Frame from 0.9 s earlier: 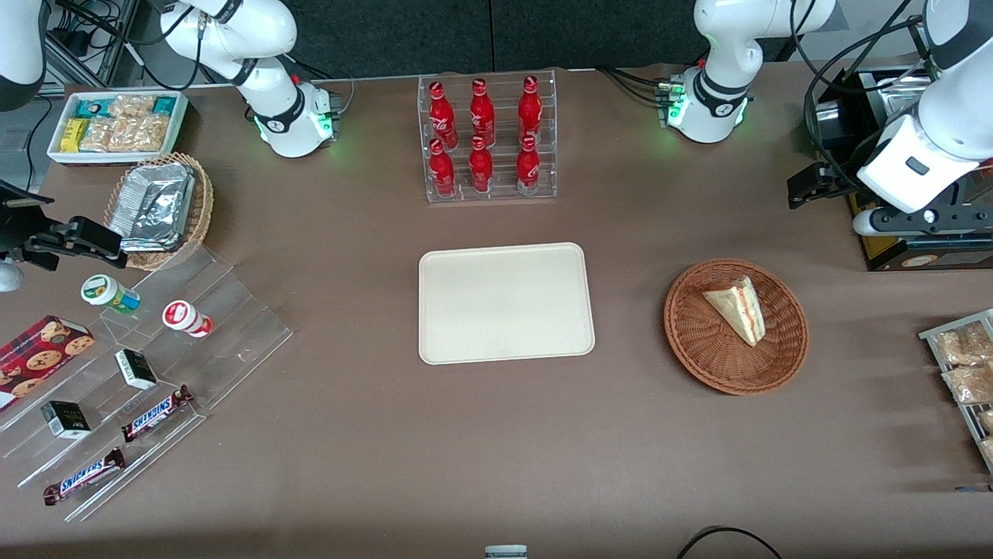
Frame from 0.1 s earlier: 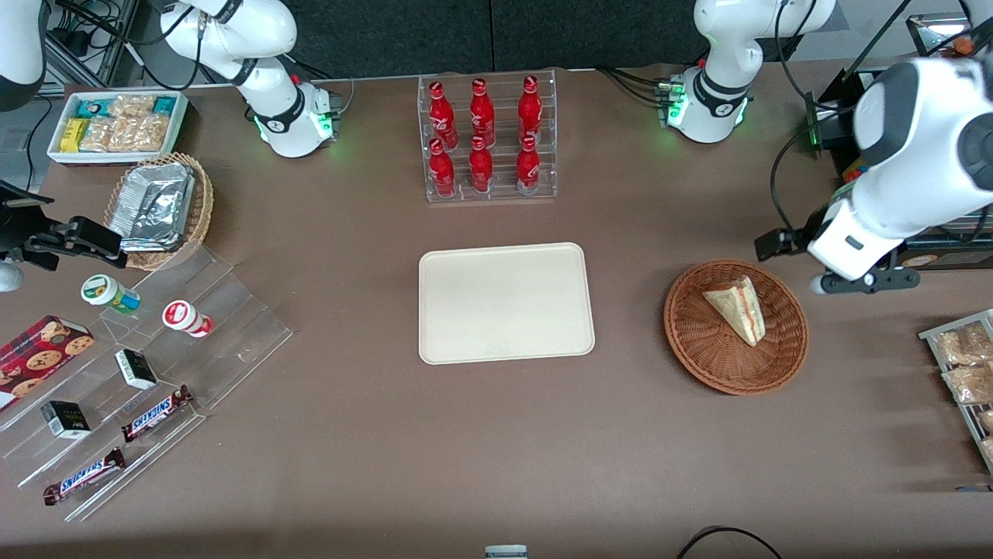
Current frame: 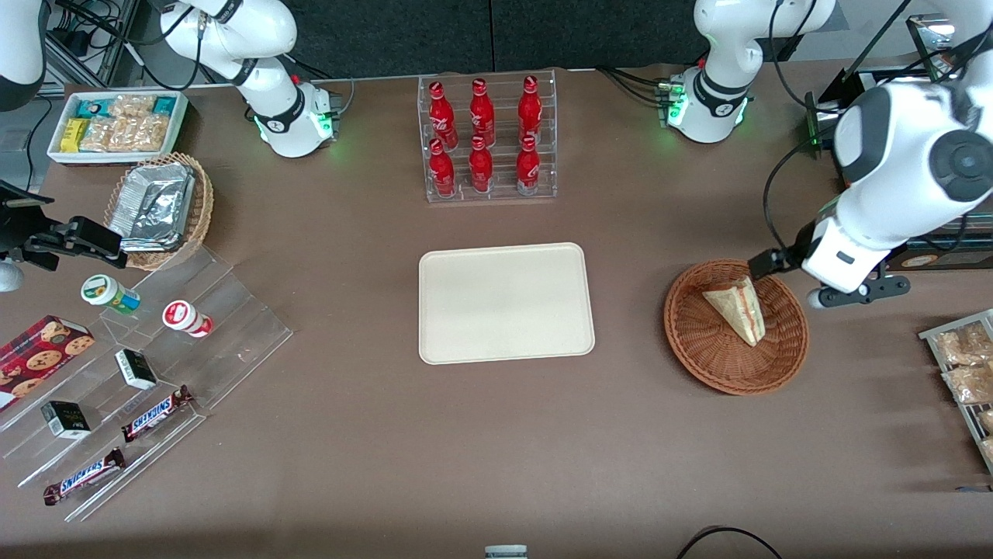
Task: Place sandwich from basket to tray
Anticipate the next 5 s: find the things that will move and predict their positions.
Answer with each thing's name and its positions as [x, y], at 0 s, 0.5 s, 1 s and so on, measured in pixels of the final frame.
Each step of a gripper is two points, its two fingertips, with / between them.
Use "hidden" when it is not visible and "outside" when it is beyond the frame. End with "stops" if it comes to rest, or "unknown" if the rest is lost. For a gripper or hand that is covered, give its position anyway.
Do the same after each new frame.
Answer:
triangular sandwich: [739, 307] [739, 307] [739, 307] [739, 307] [739, 307] [733, 312] [677, 316] [589, 315] [513, 313] [508, 308] [506, 306]
gripper: [756, 274]/[806, 265] [737, 295]/[775, 275] [731, 305]/[764, 282] [725, 309]/[752, 285] [730, 302]/[740, 293] [736, 300]/[742, 295] [663, 293]/[671, 289] [554, 297]/[562, 295] [507, 293]/[514, 293] [504, 292]/[511, 291] [492, 292]/[519, 289]

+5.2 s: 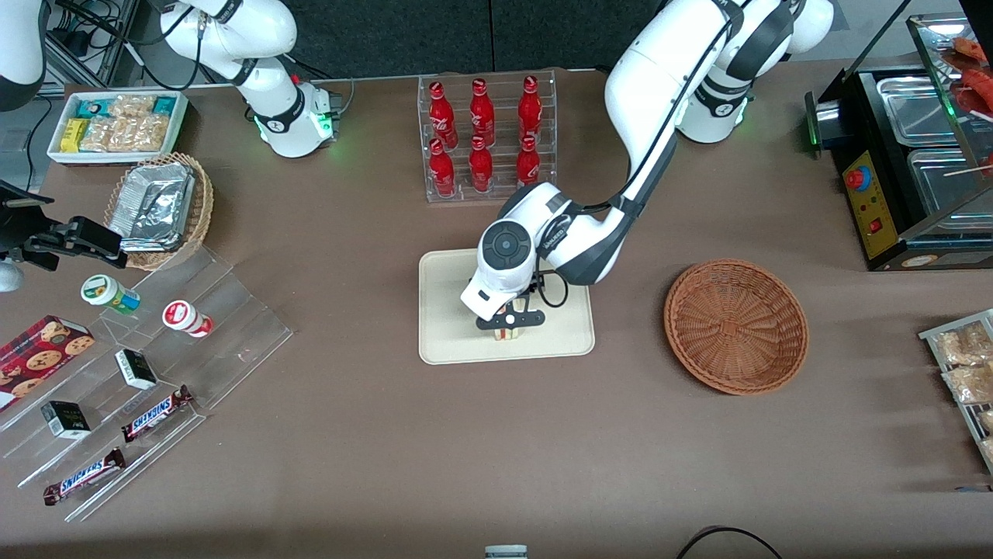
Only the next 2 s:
gripper: [487, 296]/[527, 293] [539, 313]/[584, 316] [620, 322]/[670, 329] [671, 323]/[722, 328] [696, 320]/[748, 323]

